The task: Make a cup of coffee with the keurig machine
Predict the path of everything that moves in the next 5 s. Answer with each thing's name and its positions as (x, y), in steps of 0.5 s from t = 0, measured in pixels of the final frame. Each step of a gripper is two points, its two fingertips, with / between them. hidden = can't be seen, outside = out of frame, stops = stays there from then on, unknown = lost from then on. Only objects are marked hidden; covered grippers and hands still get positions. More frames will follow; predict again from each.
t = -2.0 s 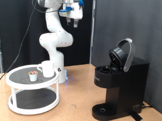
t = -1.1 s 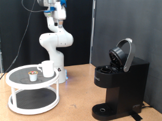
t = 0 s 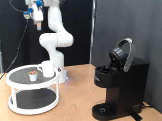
coffee pod: (33, 76) (33, 76) (33, 76) (33, 76) (33, 76) (33, 76) (33, 76) (33, 76) (33, 66) (36, 61) (50, 53)
gripper: (36, 28)/(38, 30) (33, 29)/(35, 31) (30, 39)/(31, 41) (30, 54)/(32, 57) (29, 65)/(31, 69) (30, 71)/(32, 75) (31, 73)/(33, 77) (31, 73)/(32, 76) (31, 64)/(32, 66) (32, 59)/(33, 61) (48, 52)/(49, 53)

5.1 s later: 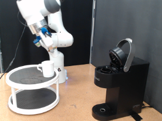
coffee pod: (53, 52) (65, 48) (75, 45) (80, 46) (92, 43) (99, 41) (101, 47) (105, 57) (105, 62) (106, 67) (106, 71)
gripper: (51, 51)/(52, 52) (59, 48)/(60, 49) (73, 44)/(74, 45) (77, 45)/(79, 46) (89, 42)/(91, 42) (96, 40)/(99, 40) (98, 46)/(100, 46) (101, 56)/(104, 56) (102, 62)/(104, 63) (102, 65)/(104, 66) (102, 64)/(106, 66)

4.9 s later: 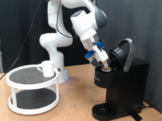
gripper: (101, 64)/(106, 67) (99, 55)/(104, 57) (98, 51)/(104, 53) (104, 37)/(110, 37) (104, 29)/(110, 27) (111, 27)/(118, 26) (124, 27)/(131, 28) (133, 33)/(142, 33) (137, 37)/(144, 38) (136, 39)/(137, 39) (129, 41)/(129, 41)

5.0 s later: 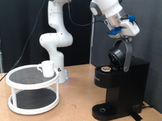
coffee machine lid with silver handle: (120, 55) (116, 57) (112, 62) (111, 66) (111, 65) (111, 65) (111, 65) (111, 65) (111, 65) (111, 66) (111, 66)
gripper: (129, 41)/(129, 41) (117, 42)/(117, 42) (106, 51)/(106, 51) (96, 60)/(96, 60) (91, 64)/(91, 64) (90, 64)/(90, 64) (88, 62)/(88, 62) (95, 56)/(95, 56) (97, 57)/(97, 57) (96, 61)/(96, 61) (94, 66)/(94, 66)

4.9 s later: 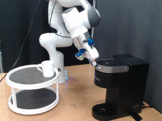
gripper: (94, 65)/(94, 65) (94, 67)/(94, 67) (92, 67)/(92, 67) (91, 59)/(91, 59) (86, 60)/(86, 60) (77, 59)/(77, 59) (72, 60)/(72, 60) (62, 55)/(62, 55) (58, 53)/(58, 53) (50, 51)/(50, 51) (43, 44)/(43, 44)

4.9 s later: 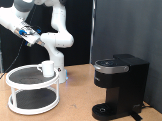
white mug: (47, 69) (47, 69) (47, 69) (47, 69) (47, 69) (47, 69) (47, 69) (48, 63) (51, 59) (55, 57) (65, 58)
gripper: (44, 45)/(44, 45) (40, 43)/(40, 43) (39, 47)/(38, 48) (40, 57)/(38, 59) (41, 64)/(39, 67) (42, 67)/(40, 69) (41, 68)/(41, 69) (42, 64)/(42, 64) (42, 55)/(42, 55) (47, 56)/(47, 56) (58, 58)/(58, 58)

